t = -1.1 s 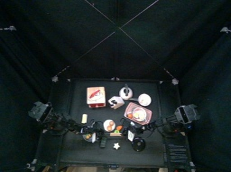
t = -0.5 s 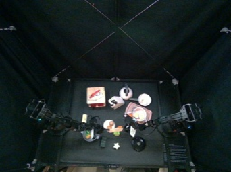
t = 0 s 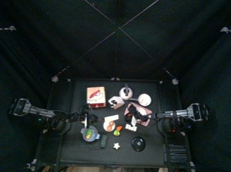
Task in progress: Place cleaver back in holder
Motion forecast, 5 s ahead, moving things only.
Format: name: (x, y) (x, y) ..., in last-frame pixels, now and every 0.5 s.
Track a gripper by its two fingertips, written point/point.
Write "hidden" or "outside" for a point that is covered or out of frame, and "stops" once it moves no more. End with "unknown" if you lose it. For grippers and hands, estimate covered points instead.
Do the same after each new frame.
toy cleaver with black handle: (109, 118) (103, 106) (100, 98) (102, 99) (102, 100) (102, 100) (103, 100) (103, 100) (106, 100) (109, 99) (112, 100)
robot's left gripper: (100, 117)/(101, 120) (94, 102)/(94, 105) (93, 98)/(95, 101) (97, 97)/(98, 100) (98, 98)/(99, 100) (98, 98)/(99, 100) (98, 98)/(99, 100) (98, 99)/(99, 101) (101, 98)/(102, 100) (104, 96)/(105, 99) (107, 95)/(109, 98)
robot's right gripper: (123, 121)/(124, 116) (123, 106)/(126, 103) (121, 103)/(125, 100) (121, 101)/(124, 99) (122, 100)/(122, 100) (122, 102)/(122, 102) stops

